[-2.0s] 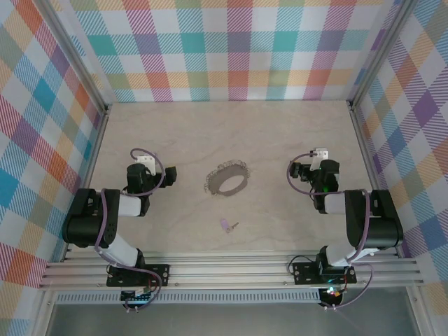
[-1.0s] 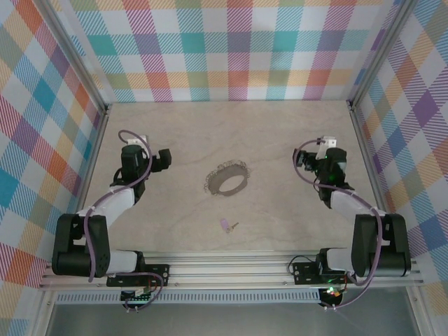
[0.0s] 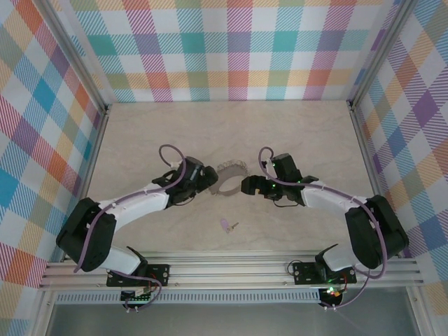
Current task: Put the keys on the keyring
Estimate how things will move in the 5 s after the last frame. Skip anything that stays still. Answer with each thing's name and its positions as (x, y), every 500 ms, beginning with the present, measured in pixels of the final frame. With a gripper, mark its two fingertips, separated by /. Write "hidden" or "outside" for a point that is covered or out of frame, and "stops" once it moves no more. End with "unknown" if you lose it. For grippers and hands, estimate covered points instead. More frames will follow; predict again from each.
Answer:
oval metal plate with keyrings: (227, 178) (229, 177) (234, 170) (240, 161) (242, 158) (241, 159) (240, 158) (239, 157) (235, 160) (225, 177) (221, 181)
robot's left gripper: (192, 188)/(212, 176) (211, 198)/(230, 186) (220, 189)/(239, 178) (218, 165)/(237, 154) (206, 156)/(224, 146) (204, 151)/(223, 141) (203, 153)/(222, 143) stops
robot's right gripper: (242, 188)/(258, 191) (254, 165)/(273, 173) (258, 167)/(275, 174) (258, 170)/(268, 175) (259, 160)/(266, 163) (257, 160)/(262, 162) (258, 156)/(262, 158) (259, 156)/(264, 158) (258, 160)/(258, 160) (243, 185)/(253, 187) (244, 181)/(252, 183)

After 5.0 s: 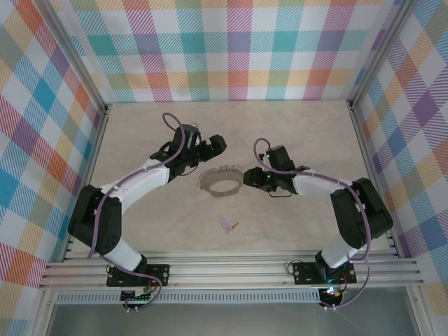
robot's right gripper: (244, 181)/(252, 183) (237, 181)/(244, 183) (238, 176)/(244, 178) (241, 182)/(247, 183) (238, 178)/(244, 179) (240, 177)/(246, 178) (237, 181)/(241, 181) (239, 185)/(244, 185) (240, 183)/(244, 183) stops

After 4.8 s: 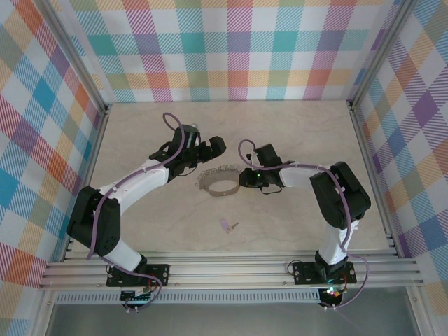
oval metal plate with keyrings: (221, 181) (221, 181) (232, 172) (237, 161) (236, 153) (234, 147) (230, 140) (233, 140) (236, 141) (240, 141) (240, 139)
robot's left gripper: (202, 155)/(222, 146) (202, 155)/(222, 146) (200, 152)/(221, 144) (196, 125)/(213, 118) (194, 128)/(213, 119) (194, 117)/(214, 110) (209, 110)/(223, 107) (223, 104)/(228, 104) (229, 106)/(230, 107) (230, 113)/(232, 113) (229, 112)/(231, 113)
robot's right gripper: (240, 181)/(243, 182) (241, 183)/(242, 183) (241, 170)/(241, 170) (243, 144)/(243, 144) (238, 135)/(238, 135) (236, 129)/(236, 129) (236, 114)/(236, 114) (237, 115)/(237, 115) (240, 120)/(240, 120) (240, 117)/(240, 117) (240, 116)/(240, 116)

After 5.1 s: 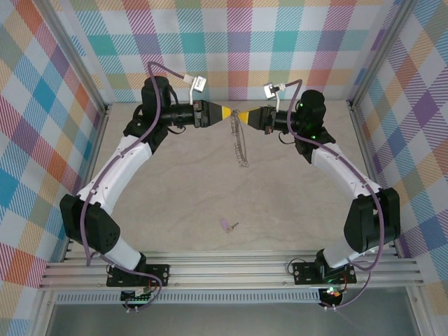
oval metal plate with keyrings: (239, 139) (239, 140) (239, 142) (241, 141) (237, 140) (239, 141) (241, 142) (242, 145) (249, 143) stops
robot's left gripper: (228, 111)/(231, 112) (235, 117)/(238, 118) (236, 118)/(239, 118) (239, 120)/(241, 120) (241, 115)/(243, 115) (242, 116)/(243, 116) (245, 117)/(245, 117) (245, 118)/(245, 118) (246, 120)/(246, 120) stops
robot's right gripper: (240, 116)/(240, 115) (240, 117)/(240, 117) (241, 119)/(241, 119) (242, 117)/(242, 117) (243, 117)/(243, 117) (244, 118)/(244, 117) (245, 118)/(245, 118) (246, 119)/(246, 118) (247, 120)/(248, 119) stops

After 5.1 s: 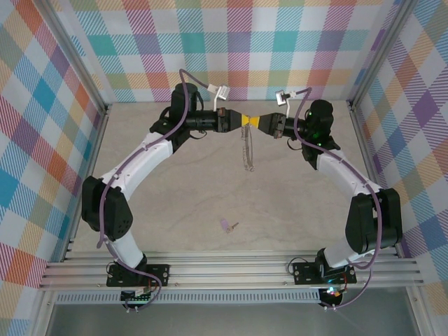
oval metal plate with keyrings: (248, 144) (248, 145) (251, 145) (241, 145) (230, 145) (228, 140) (227, 136) (233, 133) (243, 131) stops
robot's left gripper: (247, 121)/(249, 121) (249, 123)/(250, 123) (250, 122)/(250, 122) (240, 125)/(240, 125) (226, 124)/(226, 124) (219, 118)/(219, 118) (217, 114)/(217, 114) (228, 116)/(228, 116) (238, 108)/(238, 108) (243, 108)/(243, 108) (242, 104)/(242, 104)
robot's right gripper: (251, 120)/(251, 120) (251, 120)/(251, 120) (251, 120)/(252, 119) (259, 128)/(264, 129) (262, 138)/(269, 142) (265, 135)/(276, 140) (262, 126)/(271, 130) (260, 127)/(268, 131) (258, 122)/(266, 125) (257, 115)/(263, 116) (264, 111)/(269, 109)

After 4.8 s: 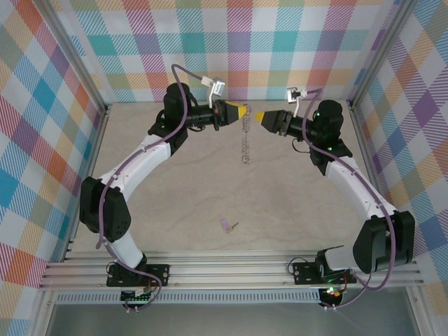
oval metal plate with keyrings: (246, 134) (243, 132) (239, 130) (237, 126) (237, 119) (237, 104) (239, 104) (241, 105) stops
robot's left gripper: (244, 109)/(244, 109) (237, 96)/(237, 96) (241, 99)/(241, 99) (241, 100)/(241, 100) (240, 93)/(240, 93) (235, 77)/(235, 77) (237, 75)/(237, 75) (240, 76)/(240, 76) stops
robot's right gripper: (257, 114)/(261, 113) (272, 113)/(277, 110) (271, 115)/(276, 112) (270, 110)/(274, 108) (272, 96)/(273, 95) (266, 83)/(265, 81) (252, 77)/(251, 76) (250, 75)/(249, 74) (249, 75)/(248, 73) (247, 77)/(247, 75) (248, 77)/(248, 77)

